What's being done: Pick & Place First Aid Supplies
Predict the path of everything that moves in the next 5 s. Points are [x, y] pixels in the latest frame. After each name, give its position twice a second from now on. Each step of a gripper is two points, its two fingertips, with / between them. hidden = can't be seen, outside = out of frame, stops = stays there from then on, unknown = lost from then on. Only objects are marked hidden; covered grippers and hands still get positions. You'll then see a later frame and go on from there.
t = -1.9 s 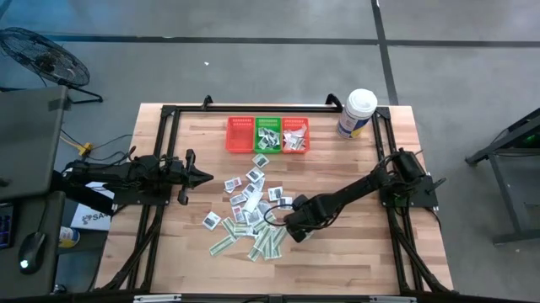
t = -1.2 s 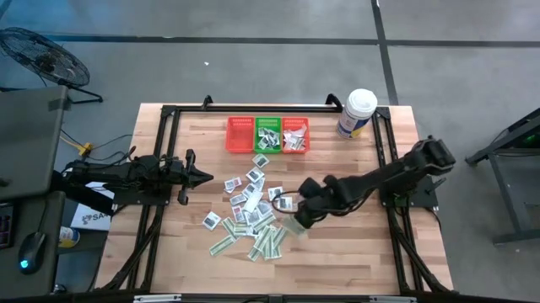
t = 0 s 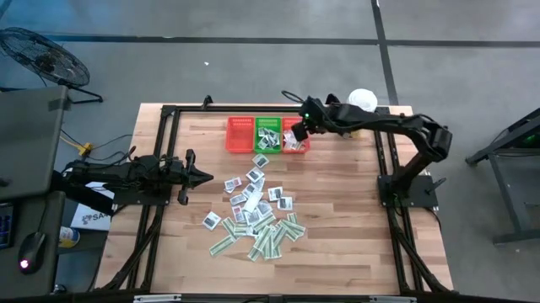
robot's right gripper: [308, 125]/[308, 125] [298, 129]/[298, 129] [295, 130]/[299, 129] [291, 129]/[300, 127] [288, 129]/[296, 125] [287, 141]/[293, 133] [292, 180]/[296, 171] [304, 220]/[303, 208] [299, 233]/[295, 223] [301, 230]/[300, 219] [301, 231]/[302, 222]

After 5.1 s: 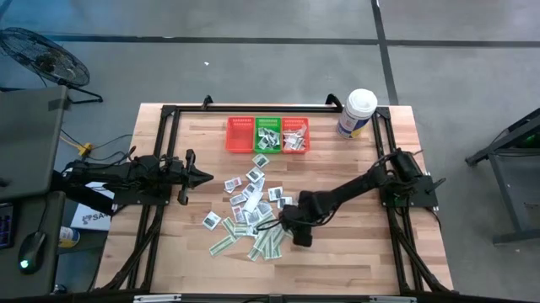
green-printed bandage strip: hidden hidden hidden hidden hidden [304, 133] [300, 135] [294, 138] stops
robot's right gripper: [301, 230]/[302, 223] [301, 228]/[301, 228] [297, 217]/[297, 217] [293, 202]/[293, 202] [303, 170]/[303, 170] [311, 143]/[311, 143] [301, 139]/[301, 139] [299, 137]/[300, 137] [298, 134]/[304, 132] [300, 155]/[305, 150] [302, 198]/[306, 191]

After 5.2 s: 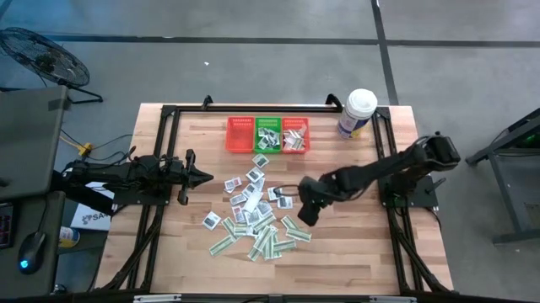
robot's right gripper: [304, 208]/[308, 202] [306, 217]/[312, 213] [299, 223]/[305, 221] [287, 230]/[296, 228] [282, 237]/[297, 235] [289, 238]/[304, 234] [293, 240]/[308, 235] [295, 238]/[306, 235] [299, 235]/[301, 234] [296, 230]/[296, 229] [294, 222]/[294, 222]

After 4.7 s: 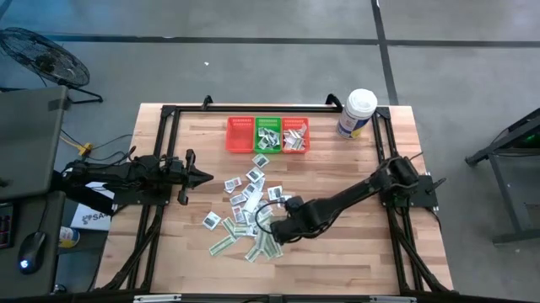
green-printed bandage strip: hidden hidden hidden [298, 235] [296, 233] hidden hidden hidden [292, 138] hidden [294, 135]
robot's right gripper: [294, 225]/[294, 225] [295, 221]/[295, 221] [298, 225]/[298, 225] [303, 231]/[304, 231] [298, 231]/[298, 231] [293, 204]/[293, 204] [297, 153]/[297, 153] [303, 134]/[303, 134] [301, 133]/[301, 132] [297, 135]/[298, 128] [294, 132]/[294, 131]

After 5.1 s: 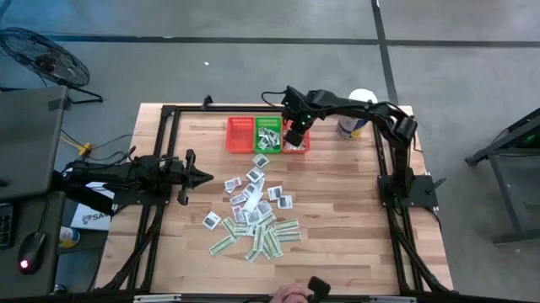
robot's right gripper: [295, 131]/[295, 130] [295, 138]/[295, 138] [295, 130]/[295, 130] [289, 149]/[289, 149] [291, 176]/[291, 175] [293, 205]/[290, 196] [287, 207]/[285, 195] [288, 211]/[287, 201] [288, 207]/[288, 205] [286, 207]/[286, 207] [266, 193]/[266, 193]

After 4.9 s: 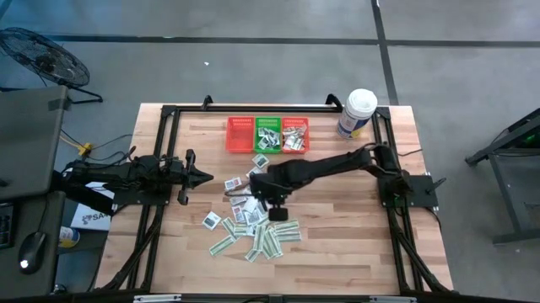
robot's right gripper: [271, 199]/[271, 198] [261, 159]/[261, 159] [269, 141]/[270, 140] [269, 140]/[270, 139] [268, 141]/[269, 140] [267, 142]/[270, 138] [263, 144]/[270, 140] [267, 162]/[276, 156] [275, 181]/[285, 176] [277, 192]/[287, 188] [279, 194]/[286, 191]

